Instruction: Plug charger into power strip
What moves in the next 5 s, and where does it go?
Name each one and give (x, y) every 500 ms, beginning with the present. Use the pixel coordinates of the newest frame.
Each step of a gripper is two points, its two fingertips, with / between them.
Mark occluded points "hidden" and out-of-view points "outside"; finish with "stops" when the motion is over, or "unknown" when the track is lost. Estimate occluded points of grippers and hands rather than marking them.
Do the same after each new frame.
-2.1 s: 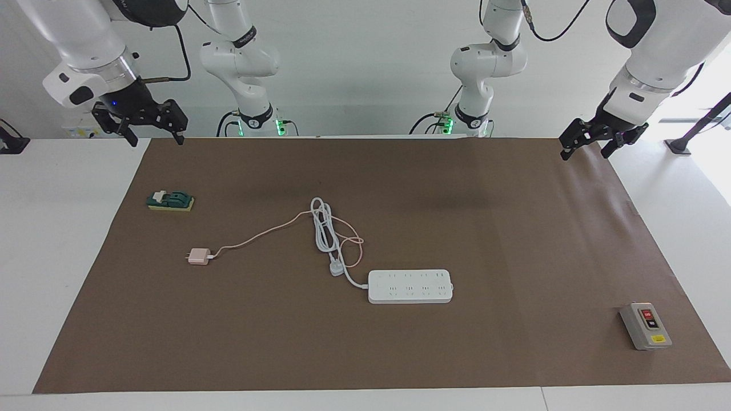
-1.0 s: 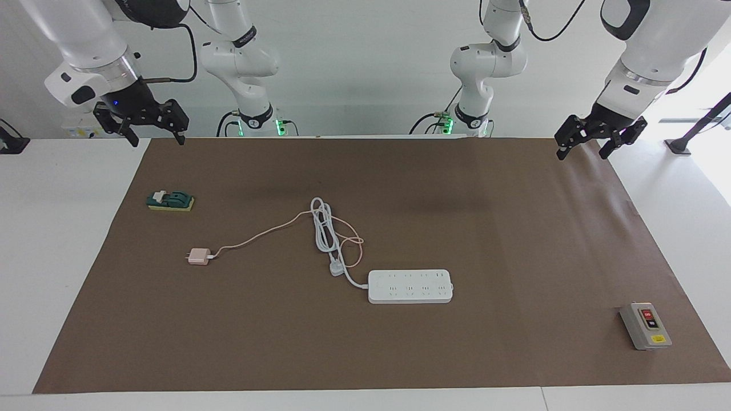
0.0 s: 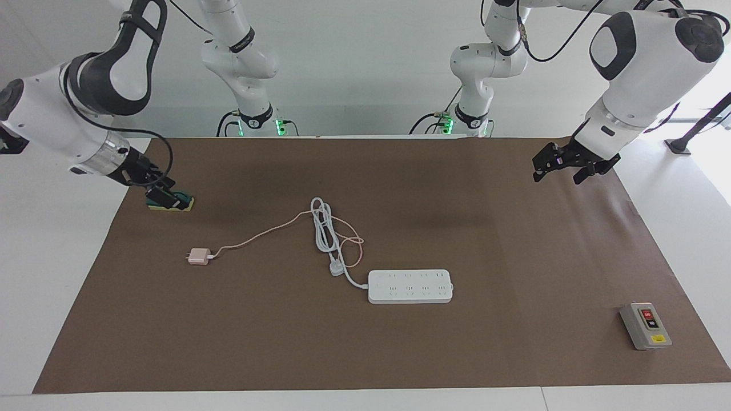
robot's left gripper: (535, 180)/(572, 182) (506, 171)/(539, 179) (484, 175)/(495, 194) (467, 197)/(466, 217) (463, 209)/(458, 228) (462, 213)/(455, 230) (454, 211)/(447, 228) (449, 210)/(442, 227) stops
robot's right gripper: (174, 192)/(183, 214) (193, 217)/(189, 243) (199, 228)/(193, 253) (200, 234)/(192, 259) (205, 240)/(198, 264) (206, 241)/(197, 264) (205, 242)/(196, 265) (209, 250)/(199, 276) (207, 252)/(196, 278) (206, 254)/(196, 278) (207, 259)/(202, 273)

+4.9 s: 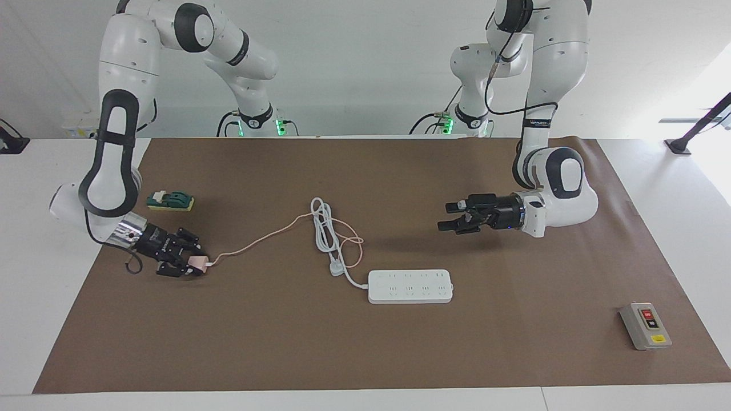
pink charger with cable: (198, 264) (208, 265) (223, 265) (226, 265) (228, 264) (250, 261) (294, 252) (328, 243) (372, 225) (399, 215) (402, 220)
robot's left gripper: (448, 210)/(441, 226) (449, 209)/(441, 227) (449, 209)/(441, 226) (450, 208)/(443, 227) (451, 208)/(443, 226) (451, 207)/(443, 225) (456, 204)/(447, 223) (456, 204)/(447, 223) (454, 214)/(445, 233) (424, 226)/(421, 243) (428, 221)/(424, 239)
robot's right gripper: (207, 259)/(202, 273) (217, 261)/(213, 276) (229, 258)/(225, 273) (232, 258)/(228, 272) (244, 256)/(241, 271) (260, 253)/(256, 269) (301, 248)/(299, 264) (349, 229)/(348, 245) (384, 214)/(385, 230) (407, 207)/(408, 222) (405, 216)/(406, 231)

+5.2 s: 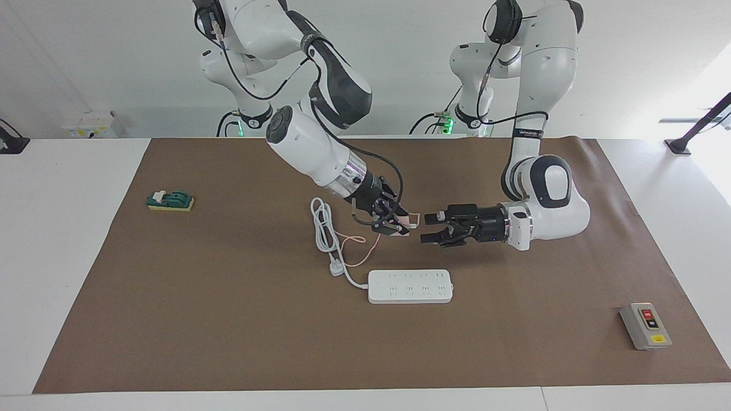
pink charger with cable: (401, 223) (400, 223) (399, 223) (399, 224) (399, 224) (399, 225) (399, 228) (409, 232) (444, 241) (486, 243) (524, 238)
robot's left gripper: (428, 221)/(424, 239) (425, 220)/(421, 238) (422, 221)/(419, 238) (418, 220)/(415, 237) (413, 220)/(409, 238) (411, 221)/(408, 237) (406, 228)/(405, 234) (409, 229)/(408, 235) (453, 240)/(454, 247) (495, 243)/(501, 247) (528, 235)/(538, 239)
robot's right gripper: (405, 216)/(406, 231) (404, 217)/(405, 232) (403, 217)/(404, 232) (403, 218)/(404, 233) (402, 218)/(403, 233) (402, 218)/(403, 233) (402, 218)/(403, 233) (403, 217)/(403, 234) (387, 213)/(386, 245) (336, 218)/(331, 252) (276, 208)/(283, 237)

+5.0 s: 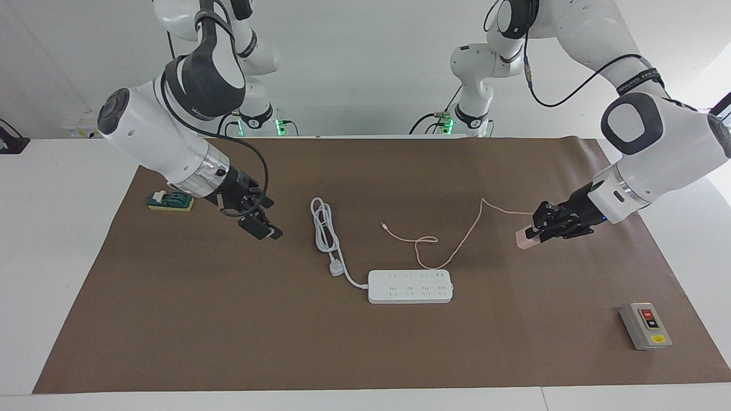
pink charger with cable: (527, 237) (547, 234) (559, 229) (543, 231) (513, 237) (479, 247) (461, 265) (450, 271) (442, 268) stops
robot's left gripper: (530, 235)/(539, 238) (552, 231)/(563, 233) (560, 227)/(572, 227) (553, 230)/(563, 226) (519, 239)/(523, 230) (486, 252)/(484, 241) (470, 272)/(467, 261) (454, 274)/(451, 263) (447, 274)/(445, 263) stops
robot's right gripper: (273, 207)/(280, 235) (222, 197)/(247, 211) (177, 183)/(214, 185) (159, 163)/(199, 160) (148, 157)/(190, 156) (142, 154)/(185, 155) (142, 154)/(184, 155) (141, 146)/(183, 146) stops

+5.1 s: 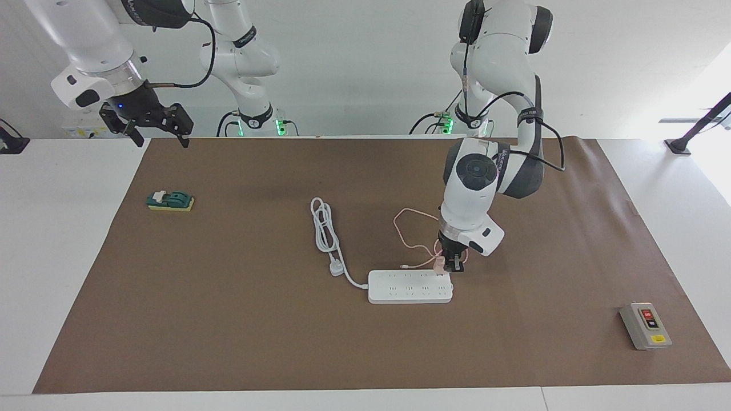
robot's left gripper: (448, 269)/(446, 258) (449, 269)/(447, 259) (449, 270)/(447, 260) (448, 272)/(446, 261) (447, 273)/(445, 263) (446, 274)/(444, 264) (446, 275)/(444, 265) (452, 277)/(448, 257) (498, 258)/(497, 227) (569, 241)/(585, 216) (592, 200)/(620, 183)

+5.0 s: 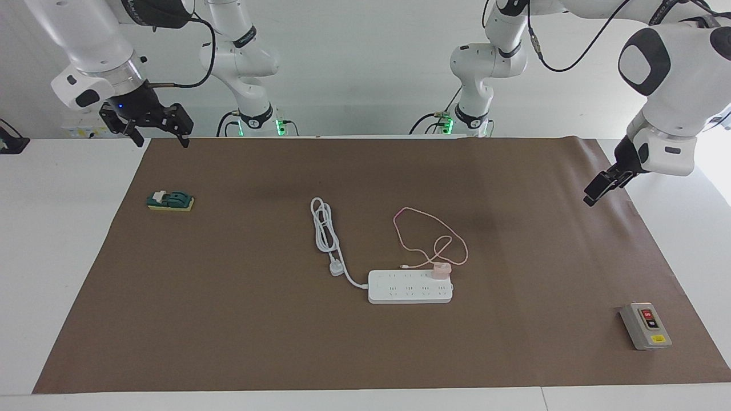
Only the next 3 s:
robot's left gripper: (590, 202)/(618, 185) (592, 180)/(622, 165) (565, 172)/(598, 160) (552, 153)/(589, 145) (544, 142)/(582, 137) (538, 140)/(575, 136) (536, 138)/(573, 134)

